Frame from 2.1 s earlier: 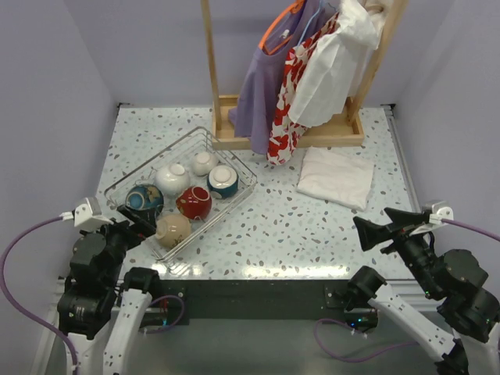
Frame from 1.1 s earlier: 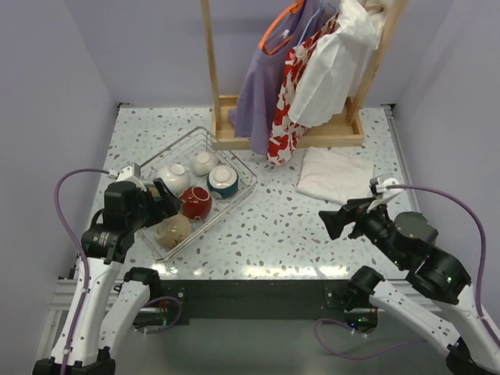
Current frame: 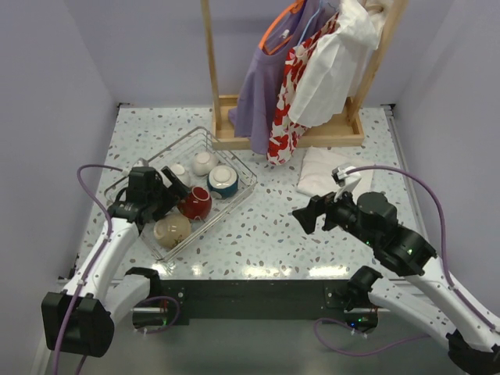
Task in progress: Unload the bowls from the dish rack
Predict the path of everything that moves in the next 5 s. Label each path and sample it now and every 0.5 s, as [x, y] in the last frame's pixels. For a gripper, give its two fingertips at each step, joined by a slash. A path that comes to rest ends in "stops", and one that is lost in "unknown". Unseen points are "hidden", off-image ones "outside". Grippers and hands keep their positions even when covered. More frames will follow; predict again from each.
red bowl with white interior: [194, 203] [194, 203] [194, 203] [196, 203] [200, 202] [199, 202] [197, 202] [196, 202] [198, 198] [203, 187] [209, 179]
robot's left gripper: [171, 207]/[190, 190] [176, 204]/[194, 187] [177, 204]/[196, 188] [180, 203]/[198, 189] [186, 202]/[203, 188] [186, 203]/[205, 190] [184, 205]/[203, 194] [183, 205]/[200, 194] [185, 199]/[202, 188] [189, 187]/[208, 179] [196, 179]/[215, 178]
robot's right gripper: [292, 211]/[316, 199] [289, 212]/[313, 199] [289, 213]/[313, 199] [289, 213]/[313, 199] [289, 213]/[313, 200] [289, 214]/[313, 200] [289, 214]/[313, 200] [290, 214]/[313, 200] [290, 214]/[313, 200] [290, 214]/[313, 201] [279, 206]/[302, 195]

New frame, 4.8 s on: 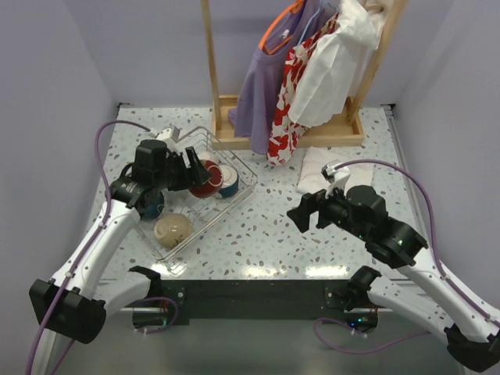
red bowl with white interior: [205, 179] [213, 180] [221, 181] [230, 183] [246, 195] [263, 208] [277, 217] [279, 218] [278, 222] [284, 210] [281, 202]
robot's left gripper: [192, 179]/[211, 175] [198, 174]/[217, 178] [205, 171]/[222, 184] [216, 174]/[230, 193] [240, 188]/[251, 211] [262, 202]/[271, 223] [268, 206]/[275, 227] [269, 204]/[275, 225] [271, 211]/[275, 232] [255, 206]/[271, 234] [209, 200]/[236, 215]
robot's right gripper: [287, 212]/[311, 199] [265, 199]/[289, 190] [251, 185]/[277, 182] [250, 169]/[278, 168] [263, 167]/[293, 168] [303, 186]/[333, 193] [275, 190]/[302, 196] [283, 210]/[299, 211] [287, 217]/[289, 217] [299, 207]/[300, 207] [297, 200]/[299, 200]

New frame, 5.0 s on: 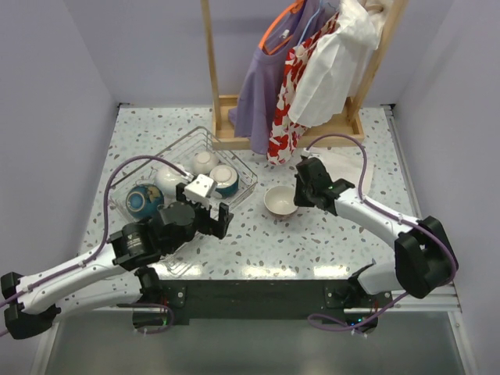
robot's left gripper: [206, 200]/[233, 214] [190, 207]/[217, 212] [190, 203]/[217, 205] [176, 200]/[205, 200] [164, 211]/[194, 213] [167, 214]/[196, 216] [164, 217]/[192, 220] [161, 217]/[189, 223] [162, 218]/[189, 223] [159, 219]/[183, 224] [154, 225]/[182, 227]
robot's right gripper: [296, 199]/[298, 199] [291, 202]/[293, 202] [284, 196]/[307, 195] [295, 195]/[322, 194] [295, 200]/[321, 198] [293, 202]/[319, 197] [291, 203]/[316, 198] [289, 205]/[315, 200] stops

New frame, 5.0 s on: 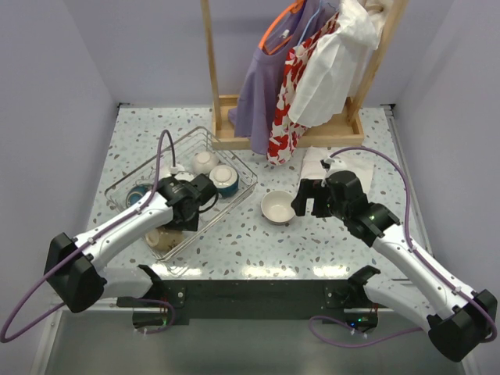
tan bowl with white interior: [164, 234] [164, 234] [164, 234] [164, 234] [163, 234] [168, 226] [169, 212] [185, 188] [209, 175] [227, 173] [232, 174]
robot's left gripper: [155, 225]/[182, 228] [151, 231]/[181, 228] [152, 233]/[181, 227] [150, 230]/[179, 222] [153, 231]/[177, 224] [158, 224]/[182, 216] [157, 210]/[181, 205] [170, 181]/[196, 177] [202, 168]/[225, 165] [215, 171]/[236, 168] [217, 172]/[236, 168]
robot's right gripper: [292, 203]/[318, 202] [292, 203]/[317, 201] [291, 203]/[317, 200] [291, 204]/[316, 200] [290, 204]/[315, 199] [290, 204]/[315, 199] [286, 203]/[311, 198] [261, 193]/[279, 193] [241, 184]/[254, 188] [227, 179]/[237, 186] [233, 180]/[234, 180]

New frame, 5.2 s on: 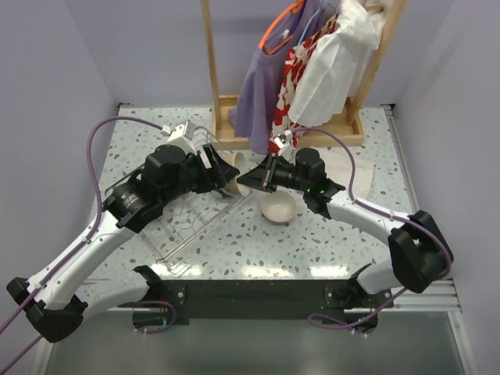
tan bowl with white interior: [235, 174] [256, 197] [276, 197] [278, 202] stops
robot's left gripper: [217, 174]/[236, 170] [178, 171]/[208, 167] [156, 195]/[187, 194] [159, 195]/[189, 195] [162, 190]/[192, 192] [162, 190]/[192, 191] [162, 191]/[192, 192] [164, 192]/[194, 193] [183, 180]/[212, 182] [199, 180]/[224, 175] [180, 176]/[205, 166]
robot's right gripper: [238, 181]/[238, 182] [269, 198]/[271, 198] [294, 197]/[296, 196] [294, 200]/[296, 200] [290, 202]/[295, 202] [293, 202]/[303, 201] [299, 203]/[300, 203] [296, 197]/[303, 197] [290, 191]/[313, 188] [290, 194]/[315, 191] [290, 199]/[315, 195]

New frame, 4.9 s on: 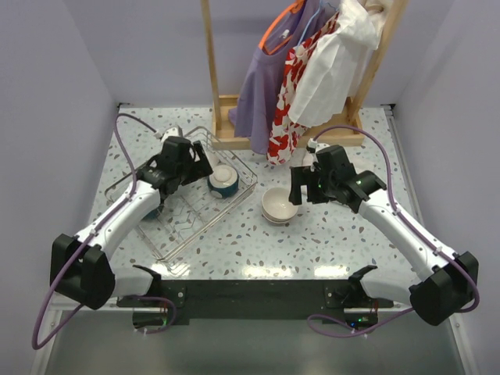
robot's left gripper: [185, 177]/[209, 168] [156, 183]/[180, 167] [151, 176]/[179, 168] [176, 165]/[202, 178] [181, 164]/[197, 185] [179, 168]/[191, 190] [173, 168]/[187, 189] stops

